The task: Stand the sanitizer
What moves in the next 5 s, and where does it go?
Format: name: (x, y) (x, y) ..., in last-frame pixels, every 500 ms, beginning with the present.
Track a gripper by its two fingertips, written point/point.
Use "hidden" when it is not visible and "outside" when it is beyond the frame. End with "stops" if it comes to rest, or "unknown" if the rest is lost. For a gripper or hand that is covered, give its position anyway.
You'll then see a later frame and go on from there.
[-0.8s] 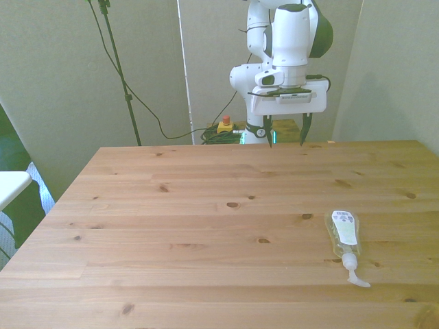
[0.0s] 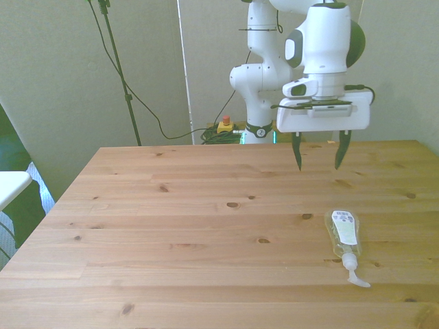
clear sanitizer pump bottle: (346, 244) (346, 244) (346, 244) (346, 244) (346, 244) (346, 244) (342, 243) (338, 243) (342, 250) (338, 250) (330, 243)
robot gripper with black fingers: (300, 171)/(336, 169) (314, 205)/(355, 208) (327, 240)/(373, 247) (341, 275)/(392, 285) (332, 276)/(381, 286) (327, 276)/(369, 284) (327, 275)/(350, 280) (332, 276)/(343, 278) (339, 279)/(349, 280) (330, 265)/(341, 266) (323, 236)/(333, 238)

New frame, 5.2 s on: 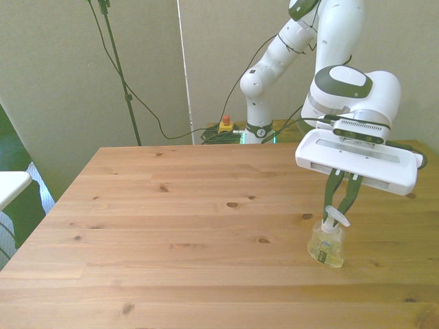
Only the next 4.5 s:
robot gripper with black fingers: (324, 223)/(333, 227) (327, 212)/(336, 215) (322, 209)/(332, 211) (320, 206)/(345, 214) (316, 204)/(357, 219) (314, 200)/(361, 217) (311, 183)/(356, 195) (299, 179)/(339, 184) (312, 178)/(345, 173) (323, 184)/(353, 176)

